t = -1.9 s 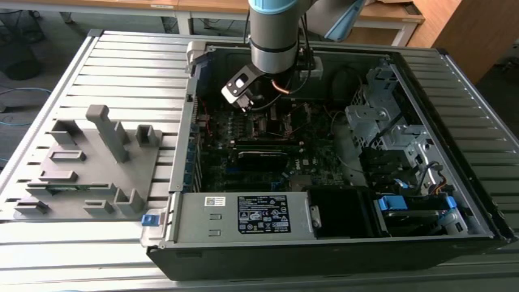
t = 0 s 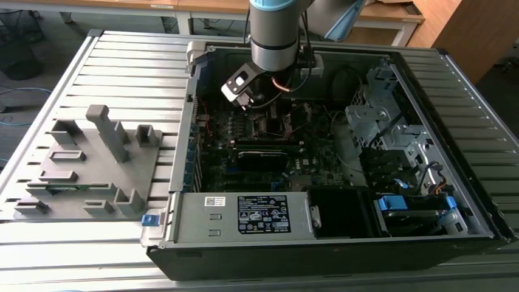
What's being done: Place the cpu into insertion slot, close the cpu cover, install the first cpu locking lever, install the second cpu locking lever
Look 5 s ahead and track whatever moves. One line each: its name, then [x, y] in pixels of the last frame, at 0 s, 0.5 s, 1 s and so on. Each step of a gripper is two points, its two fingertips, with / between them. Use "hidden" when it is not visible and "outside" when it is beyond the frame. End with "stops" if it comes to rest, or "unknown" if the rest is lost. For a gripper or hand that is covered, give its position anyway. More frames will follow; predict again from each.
gripper: [275, 135]/[273, 118] [275, 132]/[273, 115] [275, 132]/[273, 115] [275, 130]/[273, 117] [274, 124]/[274, 124] stops

